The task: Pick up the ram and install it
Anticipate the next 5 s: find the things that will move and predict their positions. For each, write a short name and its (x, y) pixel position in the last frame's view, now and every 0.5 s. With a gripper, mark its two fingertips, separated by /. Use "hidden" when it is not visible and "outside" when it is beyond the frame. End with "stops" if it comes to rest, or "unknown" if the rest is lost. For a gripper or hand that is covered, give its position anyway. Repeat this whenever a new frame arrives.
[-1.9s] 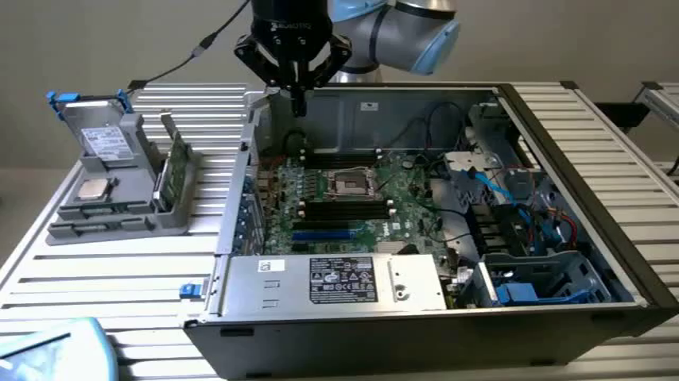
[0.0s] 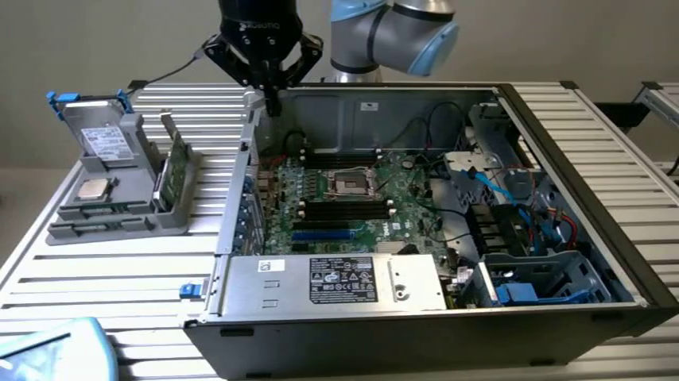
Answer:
gripper: (276, 111)/(276, 111) (258, 110)/(258, 110) (240, 108)/(239, 108) (221, 108)/(221, 108) (203, 108)/(202, 108) (184, 108)/(184, 108) (166, 109)/(166, 109) (148, 110)/(147, 110) (129, 111)/(129, 111) (111, 113)/(110, 113) (94, 114)/(94, 114)

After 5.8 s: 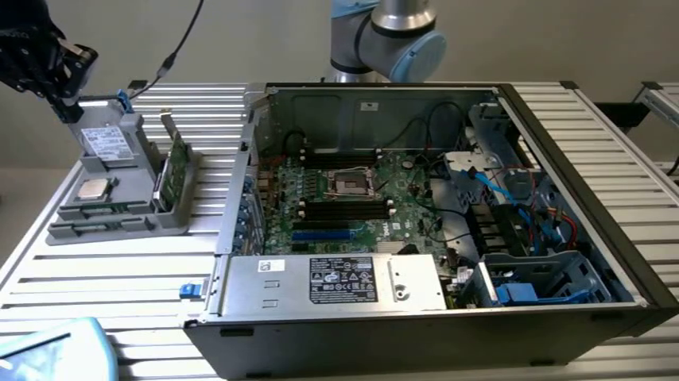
gripper: (74, 116)/(73, 116) (65, 119)/(64, 119) (58, 125)/(58, 125) (58, 126)/(58, 126) (58, 126)/(58, 126) (58, 126)/(58, 126) (58, 126)/(57, 126) stops

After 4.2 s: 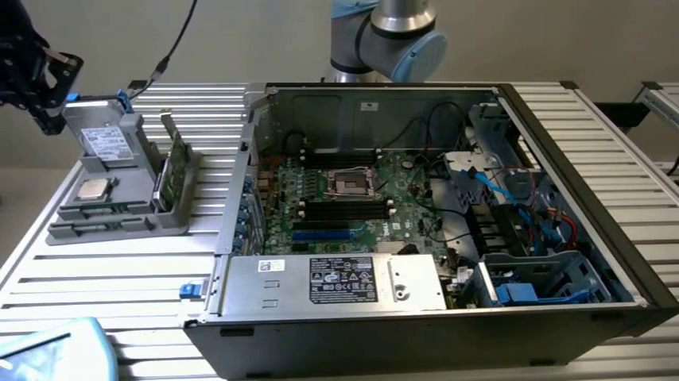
gripper: (56, 127)/(55, 127) (55, 128)/(54, 128) (54, 130)/(53, 130) (54, 131)/(53, 131) (54, 133)/(53, 133) (54, 137)/(54, 137) (55, 140)/(54, 140) (56, 144)/(55, 144) (57, 148)/(56, 149) (57, 152)/(57, 152) (62, 154)/(61, 154)

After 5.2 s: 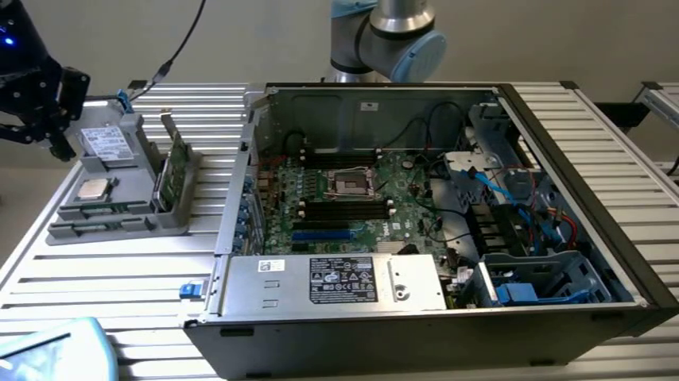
gripper: (65, 154)/(65, 154) (70, 155)/(70, 155) (70, 156)/(70, 157) (71, 158)/(71, 158) (72, 159)/(71, 160) (73, 161)/(72, 162) (73, 162)/(72, 162) (76, 158)/(70, 167) (78, 158)/(68, 173) (78, 163)/(68, 178) (79, 169)/(71, 183)

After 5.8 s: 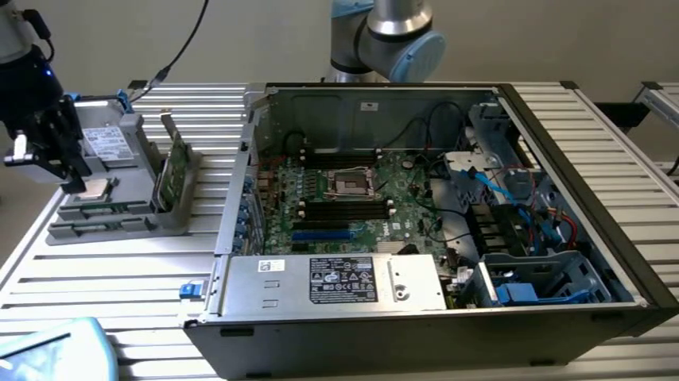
gripper: (82, 175)/(76, 189) (80, 180)/(75, 194) (80, 185)/(75, 199) (82, 189)/(78, 203) (86, 193)/(81, 207) (90, 195)/(86, 208) (95, 196)/(91, 210) (98, 200)/(94, 214) (101, 204)/(97, 217) (103, 208)/(100, 221) (106, 212)/(103, 225)

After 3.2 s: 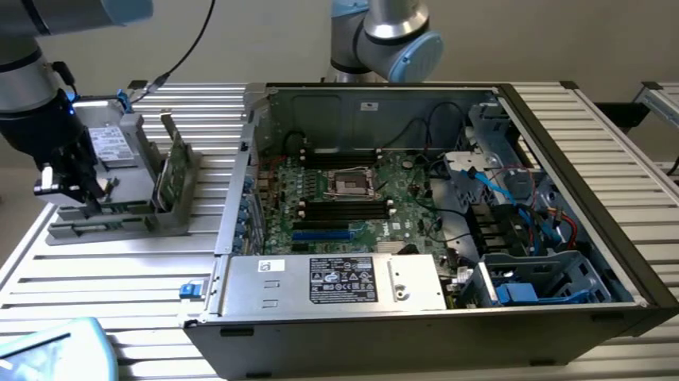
gripper: (96, 198)/(92, 211) (99, 202)/(95, 215) (102, 206)/(98, 219) (105, 209)/(101, 223) (107, 213)/(104, 226) stops

